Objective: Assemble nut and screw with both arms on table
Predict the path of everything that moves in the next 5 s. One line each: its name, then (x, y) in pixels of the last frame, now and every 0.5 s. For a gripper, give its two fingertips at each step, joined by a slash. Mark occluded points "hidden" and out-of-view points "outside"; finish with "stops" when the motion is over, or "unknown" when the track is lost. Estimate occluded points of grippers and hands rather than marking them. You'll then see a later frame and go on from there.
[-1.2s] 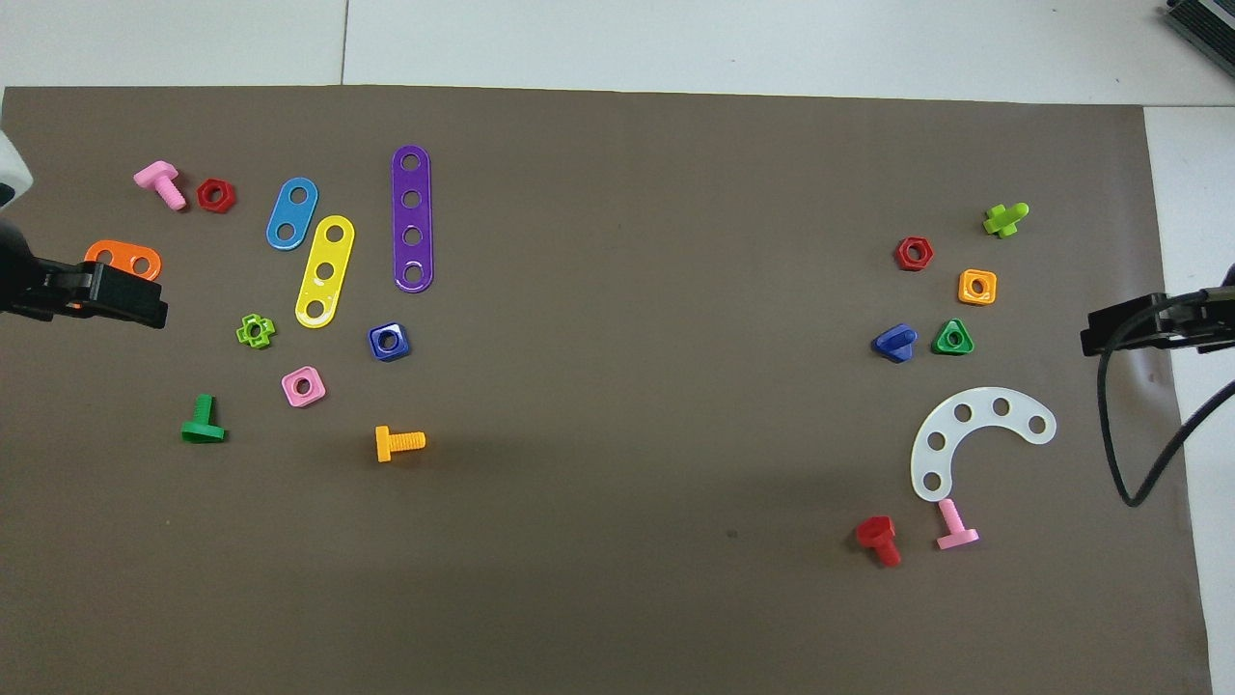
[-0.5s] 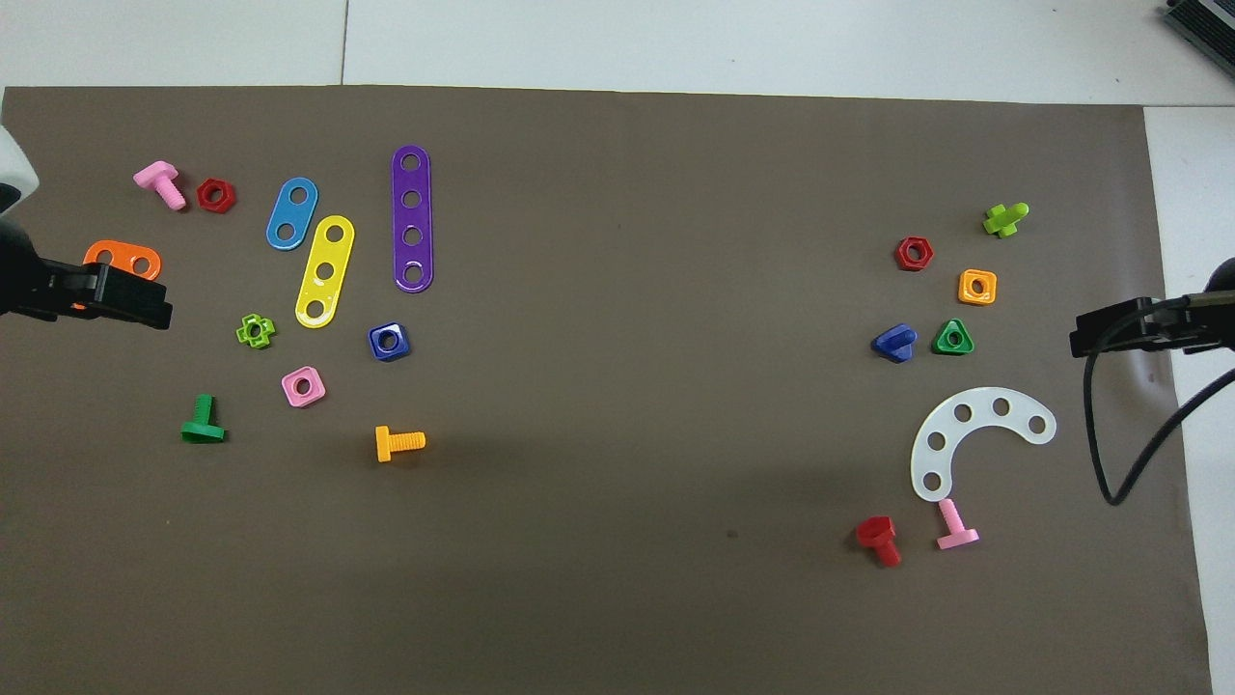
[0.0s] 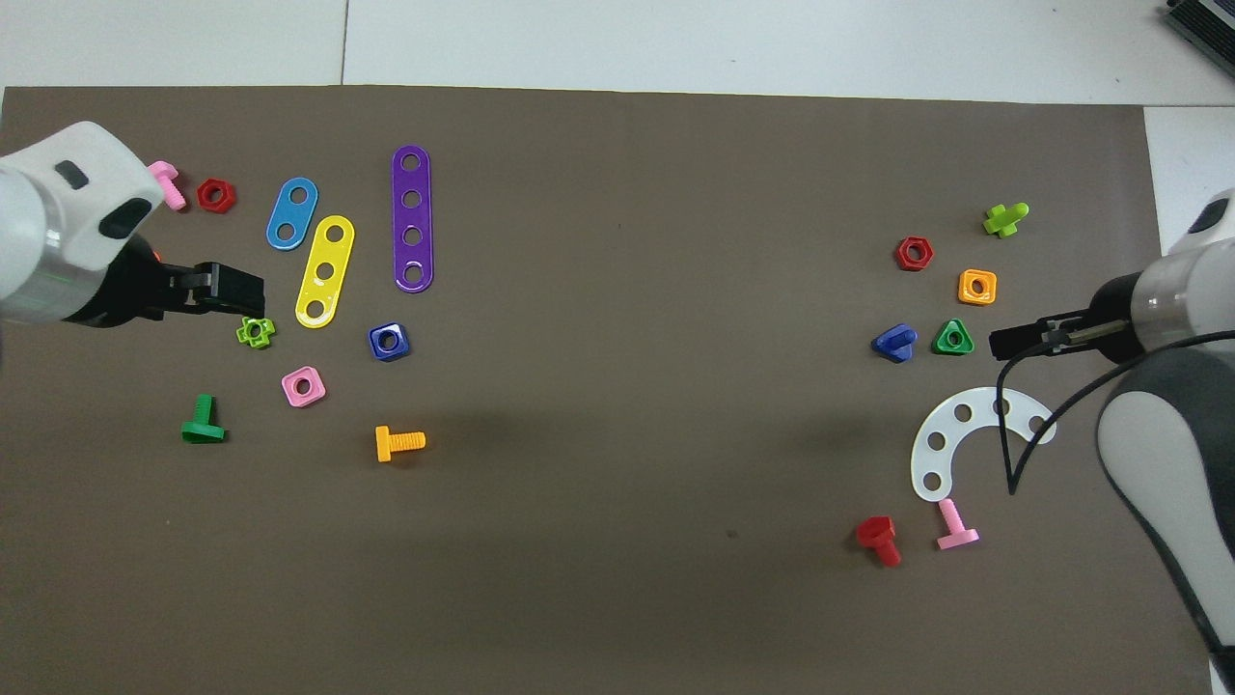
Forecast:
blue square nut: (390, 342) (390, 342) (390, 342) (388, 344) (386, 345) (380, 328) (379, 303) (387, 289) (418, 272) (467, 260) (549, 263)
blue screw with triangular head: (895, 344) (895, 344) (895, 344) (895, 344) (895, 344) (801, 298) (683, 278) hidden hidden (587, 297) (587, 297)
robot's left gripper: (260, 304)/(165, 307) (356, 312)/(284, 329) (397, 307)/(346, 329) (407, 323)/(359, 340) (398, 332)/(367, 342) (393, 316)/(360, 324) (392, 290)/(357, 299) (396, 282)/(361, 291) (432, 258)/(397, 268) (480, 244)/(446, 257) (565, 249)/(532, 262)
robot's right gripper: (1075, 328)/(992, 344) (969, 311)/(904, 332) (925, 314)/(878, 330) (913, 328)/(883, 339) (905, 329)/(892, 333) (815, 271)/(800, 274) (652, 263)/(637, 262) (585, 278)/(571, 277) (599, 289)/(579, 287) (661, 260)/(591, 251) (846, 221)/(765, 214)

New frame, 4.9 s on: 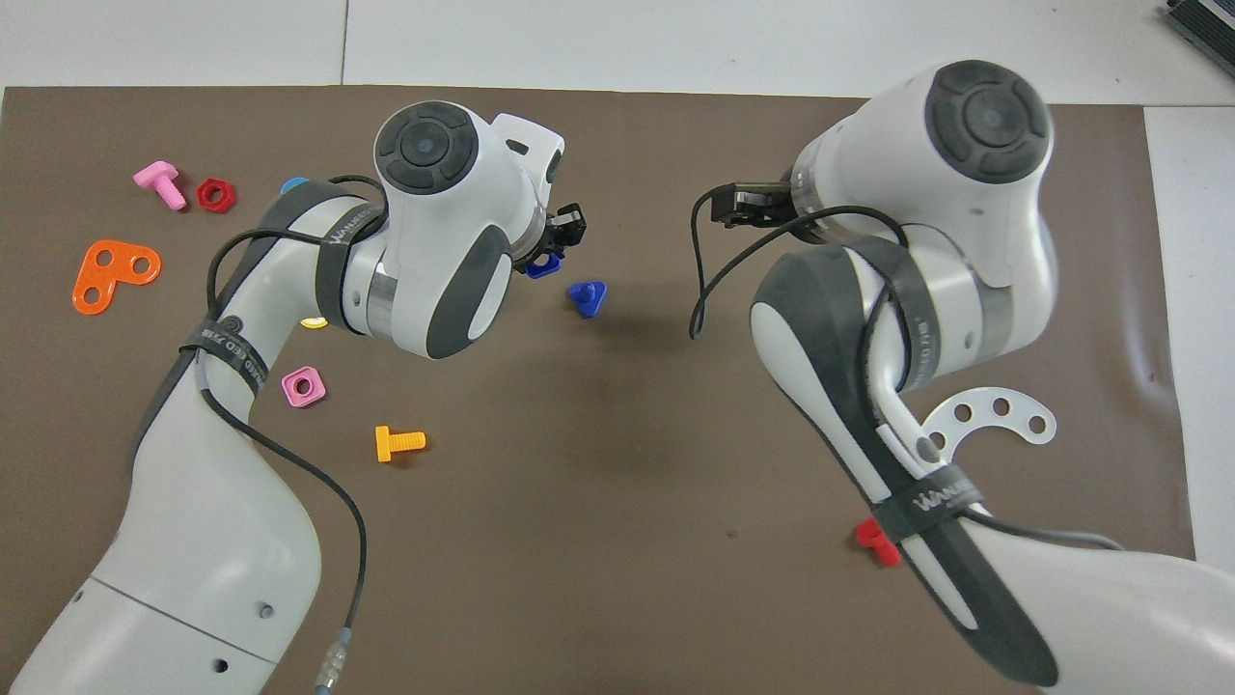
blue square nut: (542, 259) (584, 283) (586, 293) (584, 299) stops
robot's left gripper: (554, 246)/(521, 260) (594, 264)/(562, 276) (597, 278)/(565, 290) (595, 285)/(565, 297) (597, 290)/(557, 304) (574, 278)/(509, 303) (350, 228)/(266, 255) (164, 245)/(73, 259) (103, 270)/outside (119, 270)/(8, 269) (120, 275)/(9, 274)
robot's right gripper: (812, 224)/(732, 217) (1046, 241)/(955, 234) (1196, 308)/(1090, 308) (1229, 315)/(1115, 322) (1215, 324)/(1104, 332) (1213, 323)/(1102, 332) (1212, 325)/(1101, 333) (1210, 326)/(1099, 332) (1200, 328)/(1090, 331) stops

